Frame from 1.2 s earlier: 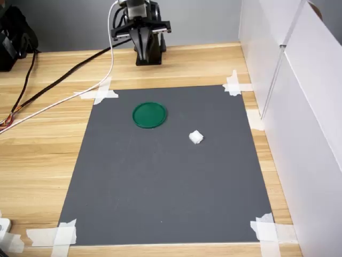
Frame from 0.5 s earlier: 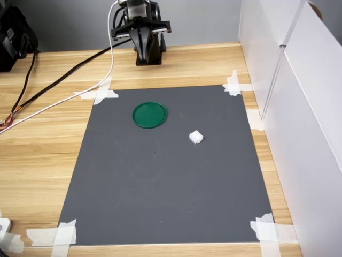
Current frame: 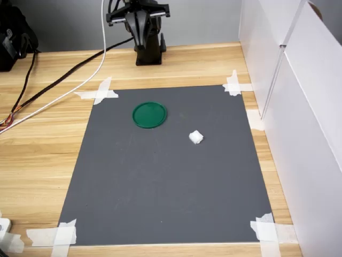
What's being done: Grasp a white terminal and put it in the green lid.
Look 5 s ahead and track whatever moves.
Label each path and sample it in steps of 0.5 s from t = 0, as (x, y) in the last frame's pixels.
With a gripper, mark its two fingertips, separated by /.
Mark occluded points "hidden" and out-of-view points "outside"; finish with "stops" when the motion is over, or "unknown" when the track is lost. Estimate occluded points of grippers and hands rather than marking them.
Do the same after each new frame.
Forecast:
gripper: (142, 49)/(142, 49) (141, 58)/(141, 58) (140, 91)/(140, 91) (176, 92)/(174, 94) (187, 94)/(167, 111) (195, 94)/(181, 116) (196, 109)/(185, 131) (198, 112)/(186, 134) (198, 120)/(187, 143) (198, 125)/(189, 145) (195, 128)/(191, 136)

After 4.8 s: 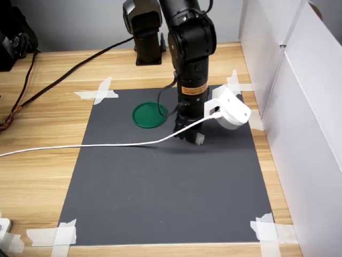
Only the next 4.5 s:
white terminal: (198, 138) (189, 119) (158, 97) (142, 103) (143, 110) stops
gripper: (197, 130)/(192, 139) (191, 111)/(185, 120) (154, 90)/(147, 97) (142, 97)/(135, 104) (148, 98)/(133, 113) (153, 74)/(141, 78) (133, 18)/(133, 18) (134, 39)/(134, 39) (135, 59)/(135, 59) (137, 70)/(137, 70)

